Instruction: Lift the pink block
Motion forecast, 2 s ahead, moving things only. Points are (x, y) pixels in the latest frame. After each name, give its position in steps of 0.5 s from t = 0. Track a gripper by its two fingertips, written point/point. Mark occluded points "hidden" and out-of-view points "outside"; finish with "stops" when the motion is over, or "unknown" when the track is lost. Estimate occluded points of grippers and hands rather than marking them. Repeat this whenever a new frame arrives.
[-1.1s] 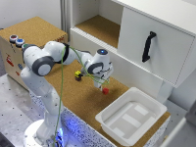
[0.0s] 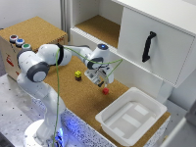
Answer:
gripper: (106, 83)/(99, 76) (110, 87)/(101, 82) (112, 90)/(103, 85) (111, 89)/(102, 84) (110, 89)/(104, 85)

